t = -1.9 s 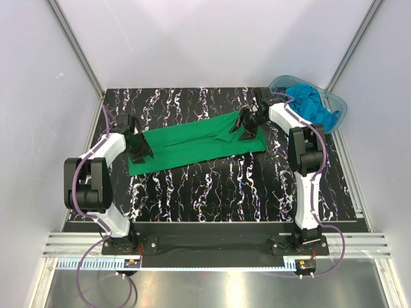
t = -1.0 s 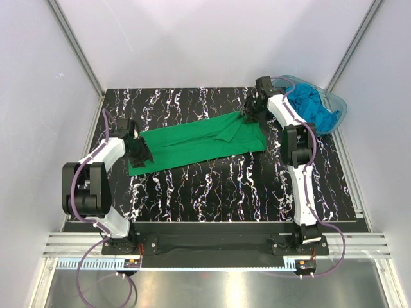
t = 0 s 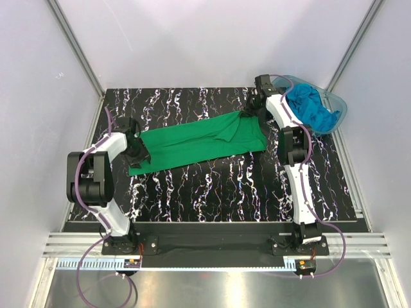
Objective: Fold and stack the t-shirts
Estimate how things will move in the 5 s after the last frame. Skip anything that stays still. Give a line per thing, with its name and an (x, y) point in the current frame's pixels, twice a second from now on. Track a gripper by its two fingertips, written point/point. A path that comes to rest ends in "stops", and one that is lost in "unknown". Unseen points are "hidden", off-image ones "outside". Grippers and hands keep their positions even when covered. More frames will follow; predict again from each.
robot's right gripper: (240, 116)/(240, 116) (236, 110)/(236, 110) (238, 106)/(238, 106) (235, 111)/(235, 111) (235, 109)/(240, 114) (219, 126)/(227, 131) (220, 133)/(227, 139) (221, 127)/(228, 133) (222, 130)/(229, 135) (219, 123)/(226, 128) (199, 104)/(203, 110)

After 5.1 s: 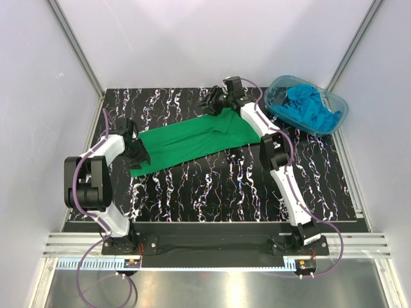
robot's left gripper: (141, 167)/(149, 163) (142, 169)/(149, 165) (142, 169)/(150, 165) (142, 169)/(149, 165) (141, 169)/(149, 165) (141, 169)/(149, 165) (138, 165)/(148, 160) (153, 140)/(173, 140) (150, 135)/(170, 135) (139, 159)/(159, 159) (133, 165)/(154, 162)
robot's right gripper: (197, 106)/(202, 111) (228, 124)/(230, 126) (225, 128)/(227, 132) (224, 132)/(226, 135) (221, 123)/(221, 123) (200, 112)/(202, 115) (220, 119)/(230, 124) (232, 130)/(247, 135) (232, 120)/(247, 130) (232, 124)/(242, 131) (227, 117)/(238, 122)

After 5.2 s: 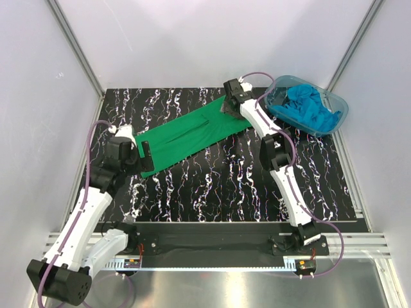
green t-shirt: (195, 133) (195, 133) (195, 133) (195, 133) (201, 140) (212, 151) (215, 152) (215, 152) (215, 152) (215, 152) (219, 157)
robot's left gripper: (130, 164)/(152, 161) (140, 156)/(161, 160) (143, 136)/(161, 142) (146, 149)/(163, 153) (150, 154)/(168, 156) (188, 186)/(206, 189) (191, 175)/(211, 178) (156, 184)/(172, 180) (156, 181)/(170, 175) (155, 182)/(170, 176) (164, 196)/(179, 190)
robot's right gripper: (226, 113)/(239, 118) (225, 114)/(243, 118) (231, 149)/(249, 152) (230, 151)/(249, 153) (230, 153)/(248, 156) (231, 164)/(249, 167) (235, 186)/(249, 192) (222, 201)/(227, 205) (220, 207)/(225, 211) (218, 208)/(220, 209) (231, 213)/(231, 213)

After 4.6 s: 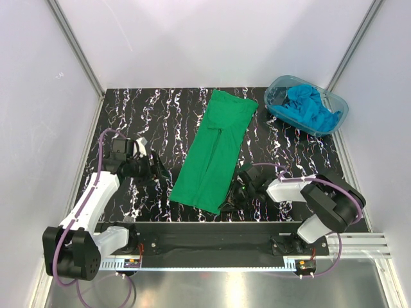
green t-shirt: (215, 152) (221, 159) (225, 163) (225, 163) (225, 161) (227, 148) (227, 144) (227, 141) stops
robot's left gripper: (155, 182)/(170, 176) (170, 202)/(184, 197) (183, 215)/(192, 213) (190, 219)/(196, 218) (191, 218)/(191, 218) (200, 185)/(200, 185) (202, 159)/(202, 159) (203, 151)/(203, 151) (201, 149)/(201, 149) (203, 147)/(204, 147) (197, 148)/(205, 146)
robot's right gripper: (220, 209)/(220, 209) (237, 216)/(237, 216) (244, 222)/(244, 222) (244, 223)/(244, 223) (243, 219)/(243, 219) (245, 185)/(245, 185) (250, 167)/(250, 167) (251, 156)/(251, 156) (248, 152)/(248, 152) (250, 152)/(250, 152) (248, 145)/(252, 148)

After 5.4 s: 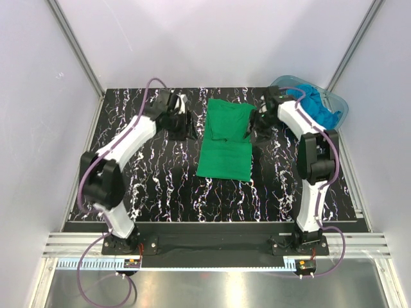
green t-shirt: (227, 140) (227, 140) (226, 141) (223, 144) (222, 144) (222, 144) (222, 144) (222, 144) (222, 144) (220, 147) (222, 156)
robot's left gripper: (186, 140)/(197, 139) (202, 163)/(208, 162) (200, 175)/(205, 174) (191, 179)/(201, 178) (184, 180)/(196, 178) (183, 182)/(194, 179) (190, 181)/(196, 178) (193, 179)/(193, 179) (193, 180)/(193, 180) (192, 184)/(192, 184) (192, 190)/(192, 190)
robot's right gripper: (244, 139)/(254, 143) (235, 157)/(235, 157) (246, 181)/(246, 181) (251, 180)/(253, 181) (244, 185)/(252, 190) (242, 181)/(247, 186) (242, 182)/(247, 187) (240, 182)/(245, 188) (240, 182)/(243, 187) (242, 184)/(242, 184) (246, 195)/(246, 195)

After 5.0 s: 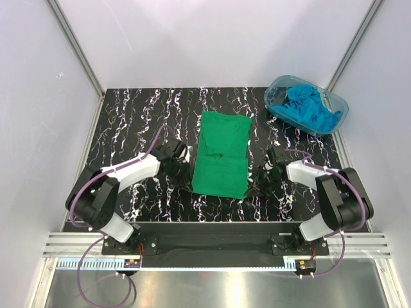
green t-shirt: (222, 155) (222, 160) (220, 170) (219, 163) (223, 152) (221, 141) (220, 145) (218, 164) (218, 178) (219, 172) (219, 166)
robot's left gripper: (192, 190)/(192, 190) (191, 195)/(191, 195) (188, 206)/(188, 206) (193, 182)/(193, 182) (204, 138)/(204, 138) (204, 126)/(204, 126) (198, 141)/(198, 141) (194, 196)/(194, 196) (189, 222)/(189, 222) (195, 173)/(195, 173) (195, 142)/(197, 141)
robot's right gripper: (246, 195)/(246, 195) (248, 200)/(248, 200) (248, 207)/(248, 207) (249, 190)/(249, 190) (249, 140)/(249, 140) (245, 129)/(245, 129) (249, 141)/(249, 141) (247, 190)/(247, 190) (253, 219)/(253, 219) (243, 177)/(243, 177) (241, 138)/(242, 139)

